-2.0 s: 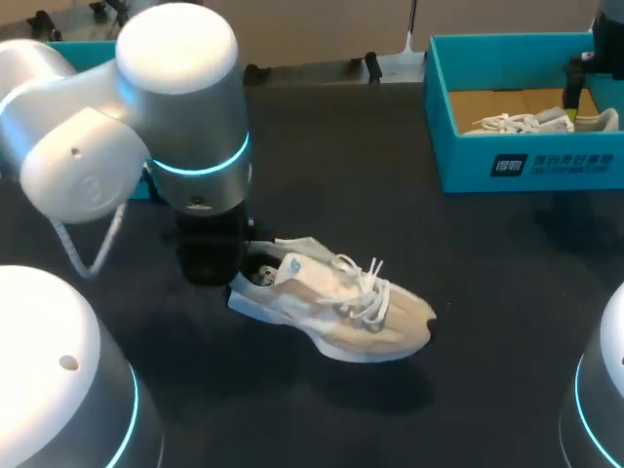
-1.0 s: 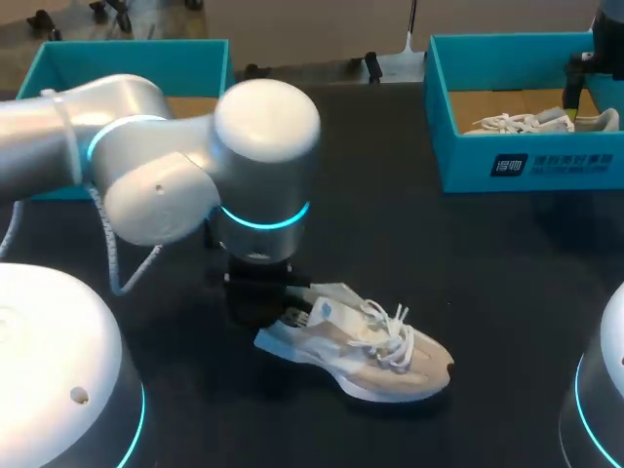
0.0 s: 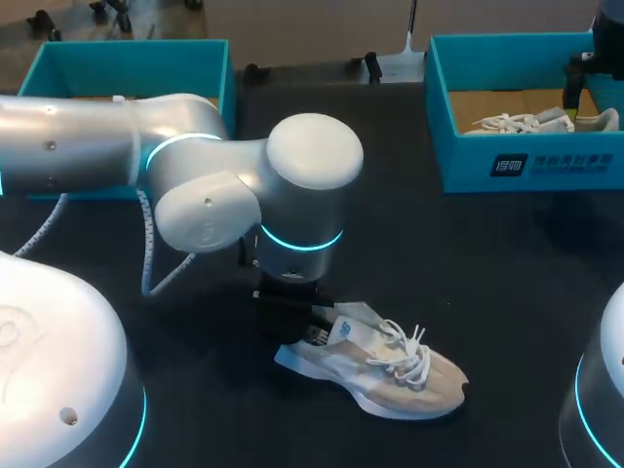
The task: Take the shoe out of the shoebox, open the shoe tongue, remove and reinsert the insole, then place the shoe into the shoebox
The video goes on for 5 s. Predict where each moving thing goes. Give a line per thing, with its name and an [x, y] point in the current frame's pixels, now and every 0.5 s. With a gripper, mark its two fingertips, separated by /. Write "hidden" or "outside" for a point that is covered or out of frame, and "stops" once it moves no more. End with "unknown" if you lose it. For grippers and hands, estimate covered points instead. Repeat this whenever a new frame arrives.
robot's left gripper: [282, 330]/[272, 329] [290, 329]/[272, 327] [312, 311]/[257, 314] [291, 279]/[236, 302] [264, 271]/[213, 304] [231, 273]/[191, 316] [217, 275]/[184, 323] [197, 294]/[176, 342] [193, 302]/[176, 348] [198, 299]/[184, 344] [214, 294]/[201, 339]

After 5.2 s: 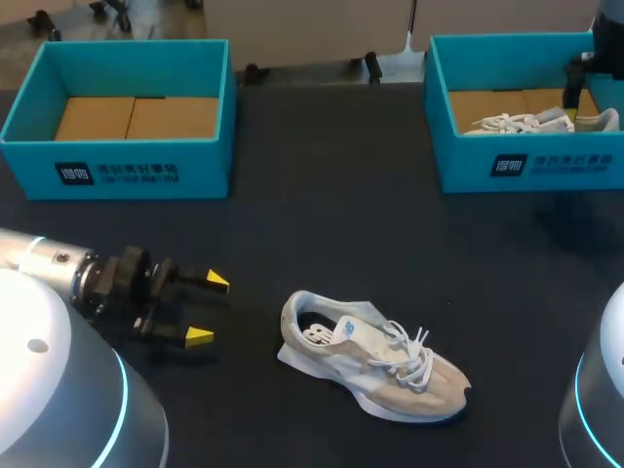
robot's left gripper: [226, 291]/[212, 334] [236, 288]/[221, 331] [264, 286]/[246, 325] [290, 294]/[266, 332] [305, 299]/[280, 335] [310, 306]/[284, 343] [319, 311]/[292, 348] [326, 316]/[299, 353] [330, 317]/[304, 354] [330, 316]/[304, 354] [335, 321]/[309, 359]

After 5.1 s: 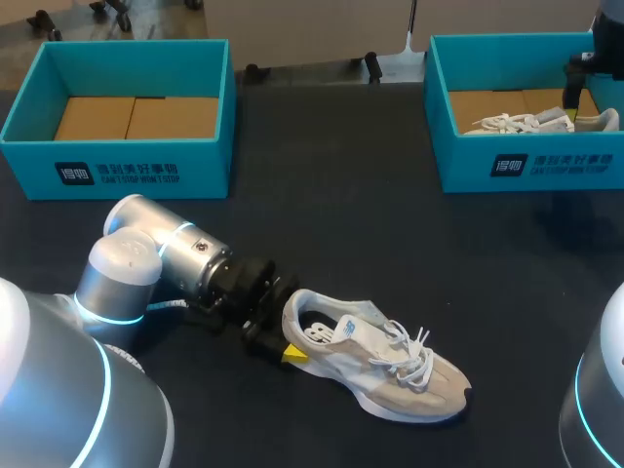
beige and white sneaker: [373, 360] [364, 347] [358, 339] [354, 334] [350, 327] stops
robot's left gripper: [335, 322]/[310, 358] [323, 309]/[304, 345] [311, 312]/[296, 349] [307, 308]/[295, 345] [301, 309]/[293, 347] stops
robot's right gripper: [574, 121]/outside [574, 121]/outside [574, 121]/outside [574, 121]/outside [574, 121]/outside [574, 121]/outside [574, 121]/outside [574, 121]/outside [563, 129]/[622, 130] [545, 144]/[606, 149] [467, 186]/[528, 190]

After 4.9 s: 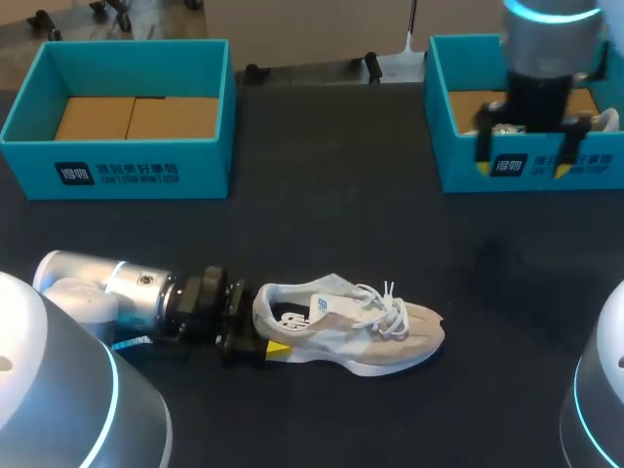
robot's right gripper: [487, 175]/[548, 177] [460, 190]/[522, 194] [385, 246]/[448, 254] [366, 246]/[428, 251] [340, 278]/[401, 276] [318, 288]/[377, 285] [296, 301]/[352, 295] [291, 313]/[344, 301] [309, 315]/[359, 297] [319, 322]/[368, 303] [336, 315]/[382, 300]

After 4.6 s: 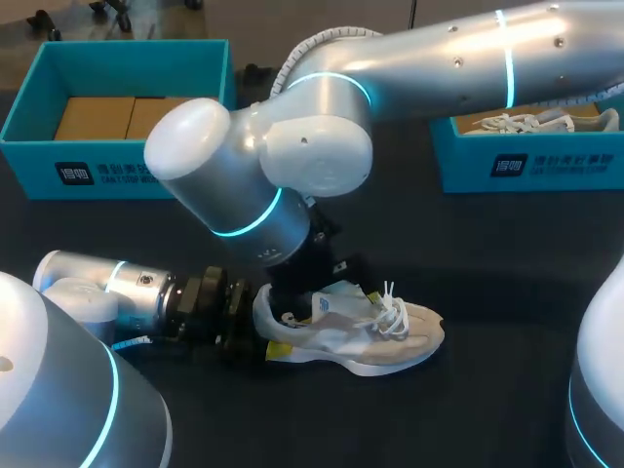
robot's right gripper: [322, 322]/[372, 302] [342, 311]/[380, 301] [341, 312]/[365, 307] [352, 307]/[354, 307] [397, 301]/[399, 301] [421, 311]/[422, 312] [424, 317]/[426, 317] [417, 300]/[451, 311] [405, 260]/[441, 262] [381, 246]/[381, 246] [347, 267]/[347, 267]

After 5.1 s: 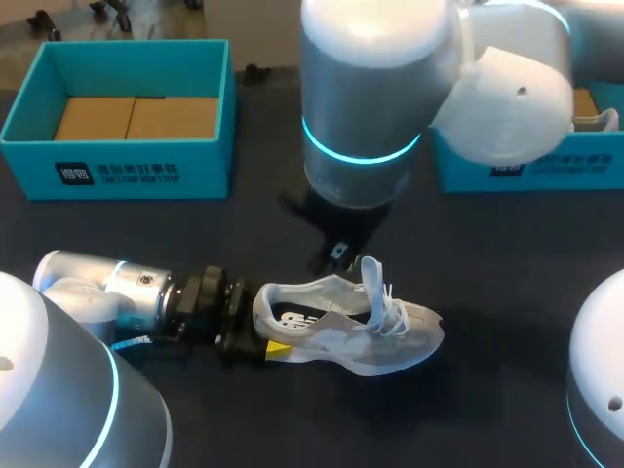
robot's right gripper: [346, 267]/[346, 267] [308, 284]/[308, 284] [308, 297]/[308, 297] [303, 299]/[303, 299] [300, 302]/[300, 302] [298, 309]/[298, 309] [310, 319]/[310, 319] [333, 317]/[333, 317] [339, 326]/[342, 311] [339, 342]/[342, 324] [343, 343]/[343, 342]

